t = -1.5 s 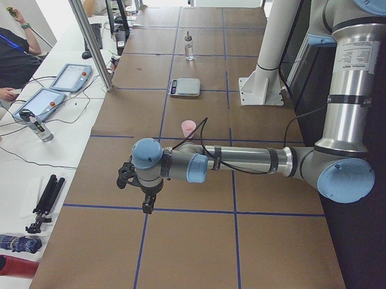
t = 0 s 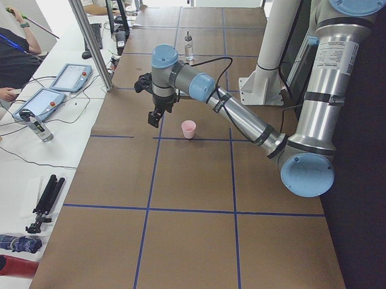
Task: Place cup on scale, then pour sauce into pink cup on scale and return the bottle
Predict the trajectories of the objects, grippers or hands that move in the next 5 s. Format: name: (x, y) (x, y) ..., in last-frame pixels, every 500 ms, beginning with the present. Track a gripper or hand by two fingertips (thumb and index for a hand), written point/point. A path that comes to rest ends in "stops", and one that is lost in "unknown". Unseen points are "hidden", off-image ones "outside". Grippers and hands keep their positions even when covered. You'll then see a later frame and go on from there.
pink cup: (189, 129) (189, 129) (189, 129) (189, 129) (189, 129) (189, 129) (189, 129) (189, 129) (189, 125) (189, 113) (186, 98)
robot's left gripper: (156, 128)/(168, 114) (166, 123)/(173, 108) (171, 127)/(173, 112) (180, 130)/(179, 116) (186, 137)/(184, 123) (189, 139)/(188, 125) (190, 139)/(189, 127) (190, 136)/(189, 131) (191, 130)/(191, 130) (190, 113)/(190, 112) (186, 88)/(186, 88)

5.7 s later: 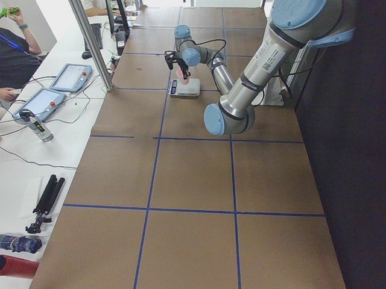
robot's left gripper: (187, 79)/(186, 79) (189, 80)/(189, 79) (189, 80)/(189, 80) (189, 81)/(188, 80) (190, 83)/(187, 75) (189, 79)/(185, 69) (185, 76)/(181, 65) (178, 82)/(177, 71) (170, 97)/(173, 85) (166, 105)/(171, 93) (165, 106)/(170, 94)
robot's right gripper: (185, 3)/outside (185, 3)/outside (185, 3)/outside (185, 3)/outside (185, 3)/outside (190, 6)/(192, 3) (198, 17)/(200, 13) (202, 30)/(204, 25) (203, 39)/(204, 34) (199, 43)/(199, 37) (197, 44)/(197, 37)

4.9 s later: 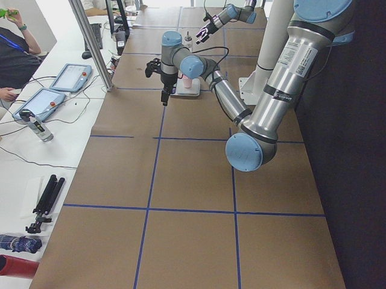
robot's right gripper: (197, 43)/(197, 37) (196, 44)/(196, 38) (197, 48)/(197, 41) (196, 51)/(196, 44) (195, 51)/(195, 44) (194, 50)/(194, 43) (192, 50)/(192, 43) (189, 52)/(189, 44) stops

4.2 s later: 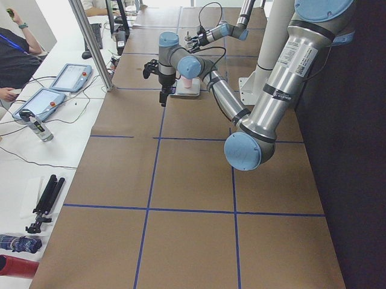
clear glass sauce bottle: (189, 47) (188, 46) (187, 45) (187, 43) (185, 40) (184, 41) (183, 42) (185, 44) (186, 46) (186, 48) (185, 50)
robot's left gripper: (164, 106)/(169, 95) (164, 106)/(169, 94) (164, 106)/(169, 94) (164, 106)/(169, 94) (158, 107)/(164, 95) (151, 117)/(161, 106) (150, 129)/(162, 119) (143, 152)/(157, 142) (138, 167)/(154, 156) (138, 171)/(153, 159) (139, 171)/(154, 158)
robot's right gripper: (188, 52)/(188, 44) (187, 52)/(188, 44) (186, 51)/(186, 45) (183, 47)/(183, 42) (182, 45)/(181, 39) (179, 45)/(178, 37) (180, 48)/(179, 39) (182, 51)/(181, 41) (183, 51)/(182, 41) (183, 54)/(182, 44) (182, 56)/(182, 46)

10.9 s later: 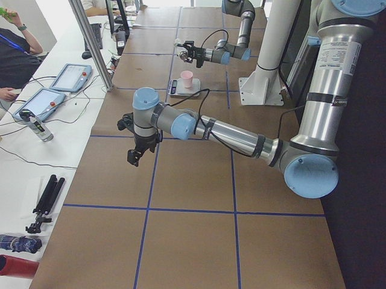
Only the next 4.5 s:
clear glass sauce bottle: (180, 51) (181, 52) (181, 53) (181, 54) (179, 49) (177, 45) (176, 41) (179, 39) (183, 38) (187, 40)
human hand on the right: (6, 16)/(5, 10) (9, 14)/(10, 7) (11, 14)/(12, 8) (13, 14)/(14, 8) (12, 14)/(13, 8) (11, 15)/(12, 9) (11, 15)/(11, 9) (10, 15)/(10, 9) (11, 15)/(10, 9) (12, 14)/(14, 8)
robot's left gripper: (137, 165)/(152, 152) (137, 164)/(152, 152) (136, 162)/(152, 150) (136, 158)/(152, 146) (136, 155)/(152, 143) (137, 155)/(153, 143) (139, 158)/(154, 146) (139, 157)/(154, 145) stops
robot's right gripper: (178, 54)/(178, 46) (179, 56)/(178, 47) (179, 58)/(179, 48) (178, 59)/(178, 49) (176, 58)/(176, 48) (174, 51)/(174, 44) (172, 44)/(173, 38) (174, 40)/(176, 36) (179, 39)/(182, 34) (183, 43)/(186, 38)

